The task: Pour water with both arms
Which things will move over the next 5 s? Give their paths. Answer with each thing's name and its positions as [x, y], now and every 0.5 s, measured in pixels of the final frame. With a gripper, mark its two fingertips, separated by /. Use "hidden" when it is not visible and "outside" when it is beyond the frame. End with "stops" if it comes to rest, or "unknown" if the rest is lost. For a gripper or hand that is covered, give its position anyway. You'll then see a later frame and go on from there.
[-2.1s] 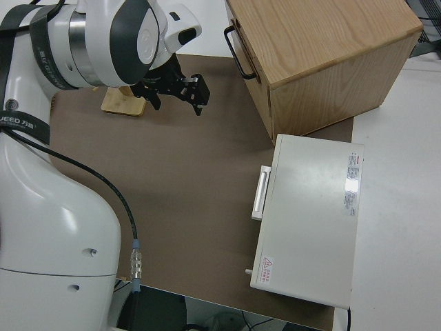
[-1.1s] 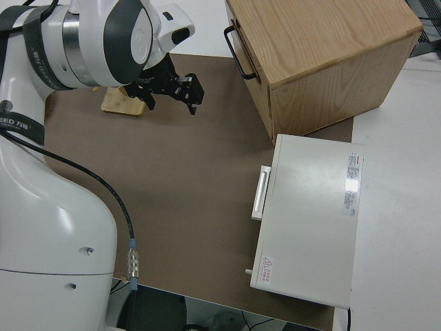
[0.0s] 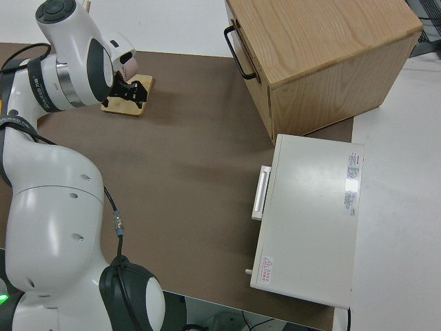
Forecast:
pink mug: [124, 68] [124, 68] [124, 68] [124, 67] [123, 67] [123, 66] [126, 84] [130, 104] [134, 123] [95, 136] [60, 147]
right gripper: [106, 107]/[141, 108] [115, 86]/[142, 86] [116, 70]/[140, 69] [119, 66]/[137, 66] [122, 68]/[134, 67] [125, 69]/[132, 68] [128, 86]/[135, 86] [132, 104]/[138, 105] [136, 122]/[142, 124] [97, 139]/[102, 141] [63, 154]/[67, 156]

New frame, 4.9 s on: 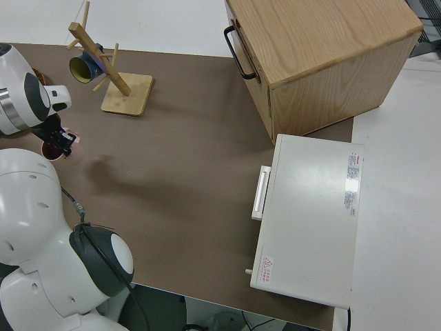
right gripper: [63, 154]/[67, 156] [62, 154]/[67, 156] [61, 154]/[66, 156] [87, 138]/[102, 141] [118, 119]/[144, 123] [147, 101]/[184, 107] [160, 104]/[199, 111] [162, 102]/[200, 109] [158, 98]/[197, 105] stops

